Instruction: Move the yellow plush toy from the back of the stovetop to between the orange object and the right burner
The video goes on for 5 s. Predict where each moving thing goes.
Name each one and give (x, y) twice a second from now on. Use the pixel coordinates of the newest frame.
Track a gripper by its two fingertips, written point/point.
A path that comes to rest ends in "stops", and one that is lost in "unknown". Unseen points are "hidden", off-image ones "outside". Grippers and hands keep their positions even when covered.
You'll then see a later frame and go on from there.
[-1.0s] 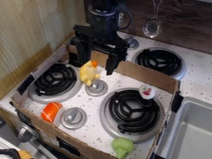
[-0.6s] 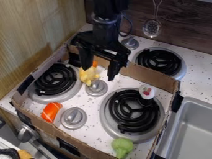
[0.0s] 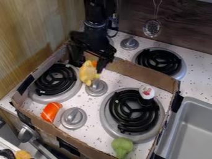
yellow plush toy: (89, 73) (89, 73) (88, 73) (87, 74) (86, 76) (87, 71) (94, 83) (100, 101) (101, 108) (102, 109) (98, 109)
black robot gripper: (77, 65)/(99, 73) (74, 65)/(95, 73) (75, 73)/(95, 80) (81, 74)/(93, 78) (80, 75)/(91, 79) (81, 70)/(93, 75) (87, 81)/(101, 88) (92, 100)/(108, 106) (94, 107)/(108, 112) (90, 107)/(109, 113) (83, 105)/(110, 113)

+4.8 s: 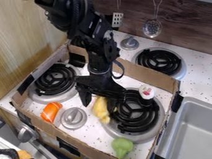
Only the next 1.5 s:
yellow plush toy: (102, 109) (94, 109) (93, 110) (91, 110)
black robot gripper: (85, 106)/(112, 114) (81, 99)/(109, 107) (81, 77)/(108, 85) (81, 54)/(107, 63)

